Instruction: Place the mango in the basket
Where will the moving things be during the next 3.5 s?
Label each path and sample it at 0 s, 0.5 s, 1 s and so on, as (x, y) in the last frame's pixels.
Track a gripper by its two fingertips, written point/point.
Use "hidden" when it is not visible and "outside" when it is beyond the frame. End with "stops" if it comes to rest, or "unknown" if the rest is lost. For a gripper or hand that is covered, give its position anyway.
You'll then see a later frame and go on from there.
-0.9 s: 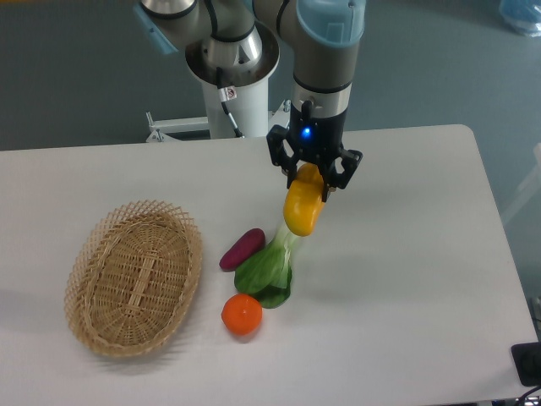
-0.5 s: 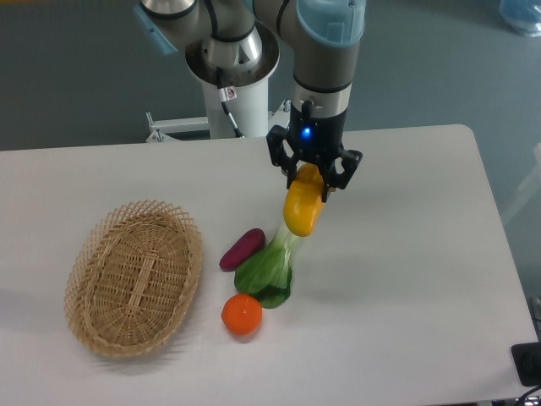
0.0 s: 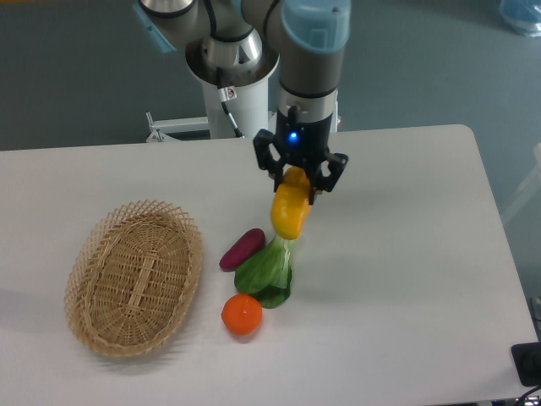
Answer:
yellow mango: (291, 203) (216, 241) (142, 275) (139, 280) (137, 286) (141, 285) (146, 283) (149, 282)
gripper: (312, 198)/(284, 188) (235, 238)/(206, 230) (159, 267)/(131, 261) (150, 279)/(124, 272) (153, 280)/(127, 273) (156, 279)/(125, 270) (160, 277)/(115, 264) (213, 262)/(165, 247)

